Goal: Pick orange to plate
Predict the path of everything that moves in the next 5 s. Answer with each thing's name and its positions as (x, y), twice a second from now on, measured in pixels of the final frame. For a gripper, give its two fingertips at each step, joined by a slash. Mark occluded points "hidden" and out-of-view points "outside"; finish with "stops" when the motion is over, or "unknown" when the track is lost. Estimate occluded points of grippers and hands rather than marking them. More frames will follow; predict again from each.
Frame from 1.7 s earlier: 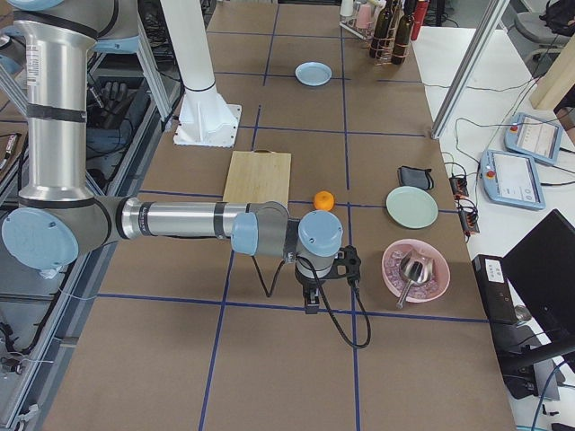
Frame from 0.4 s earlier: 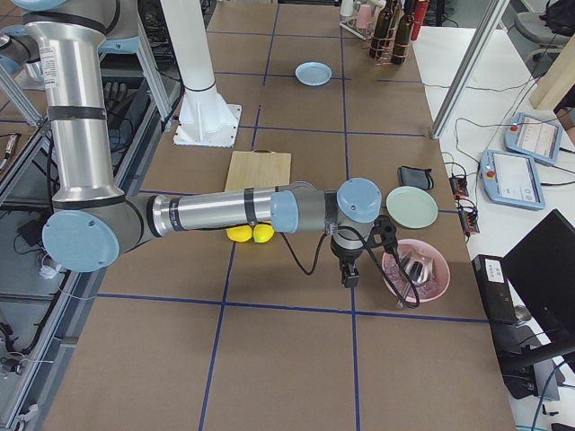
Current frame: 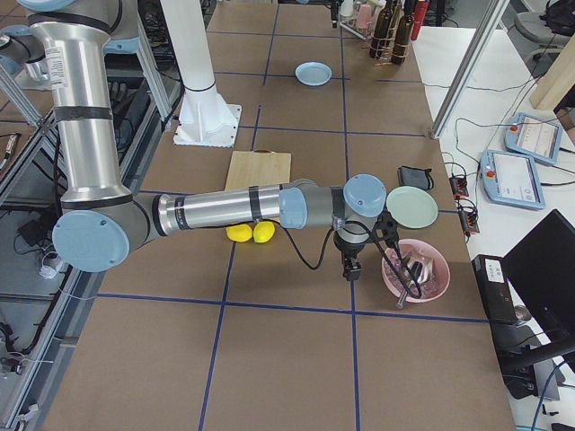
light blue plate: (314, 74) (314, 74) (314, 74) (314, 74) (314, 74) (313, 73) (312, 73) (312, 72) (320, 75) (324, 93) (322, 117)
robot's left gripper: (335, 24)/(334, 30) (325, 49)/(325, 56) (318, 59)/(318, 67) (317, 62)/(316, 68) (315, 65)/(314, 70) (314, 67)/(314, 69) (311, 63)/(311, 64) (311, 62)/(311, 63) (319, 62)/(319, 62) (325, 82)/(325, 82) (317, 106)/(317, 106)
robot's right gripper: (339, 244)/(347, 274) (346, 238)/(353, 268) (349, 235)/(355, 265) (349, 235)/(354, 265) (349, 235)/(354, 265) (349, 234)/(355, 264) (351, 231)/(357, 260) (353, 230)/(358, 259) (355, 227)/(361, 256) (357, 220)/(362, 249) (355, 207)/(359, 235)

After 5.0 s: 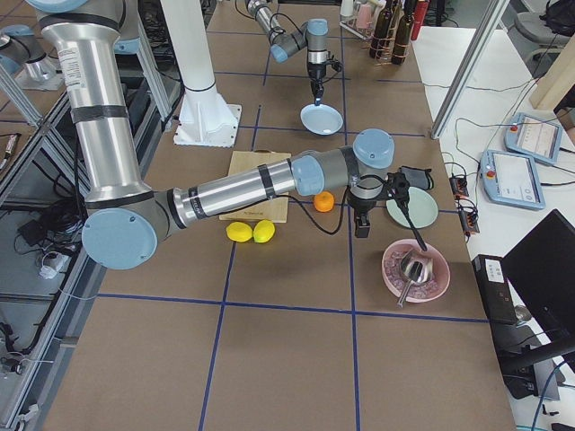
orange: (323, 201) (323, 201) (323, 201) (323, 201) (323, 201) (323, 201) (323, 201) (323, 200) (323, 187) (322, 163) (322, 139)
robot's left gripper: (316, 107)/(316, 107) (316, 109)/(317, 111) (325, 89)/(329, 93) (332, 65)/(334, 71) (338, 50)/(339, 57) (339, 49)/(340, 56) (338, 48)/(339, 56) (337, 48)/(338, 55) (339, 44)/(338, 52) (344, 29)/(340, 39) (343, 13)/(336, 23)
robot's right gripper: (355, 206)/(359, 234) (349, 192)/(351, 218) (342, 179)/(344, 203) (332, 179)/(333, 199) (323, 184)/(326, 203) (322, 187)/(325, 205) (323, 191)/(326, 208) (324, 194)/(327, 209) (326, 182)/(329, 196) (329, 147)/(332, 161) (325, 127)/(326, 139)

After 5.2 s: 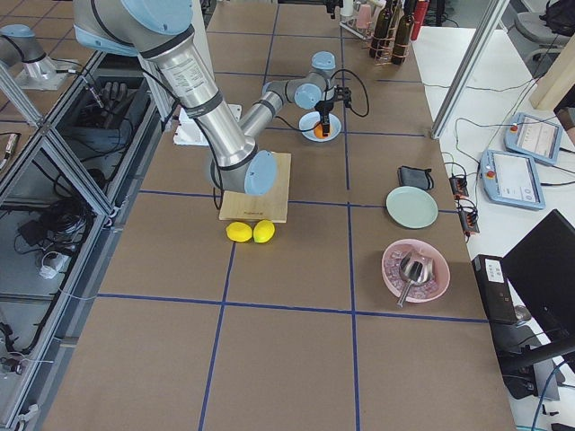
robot's left gripper: (340, 10)/(333, 20) (341, 1)/(334, 11) outside/(335, 9) outside/(333, 10) outside/(333, 9) outside/(331, 4) outside stops
robot's right gripper: (323, 124)/(325, 136) (320, 119)/(322, 130) (322, 119)/(324, 129) (322, 113)/(325, 126) (336, 106)/(338, 120) (347, 132)/(353, 148) (357, 176)/(368, 197) (348, 223)/(359, 250) (336, 248)/(343, 277) (333, 277)/(338, 308) (341, 273)/(342, 306)

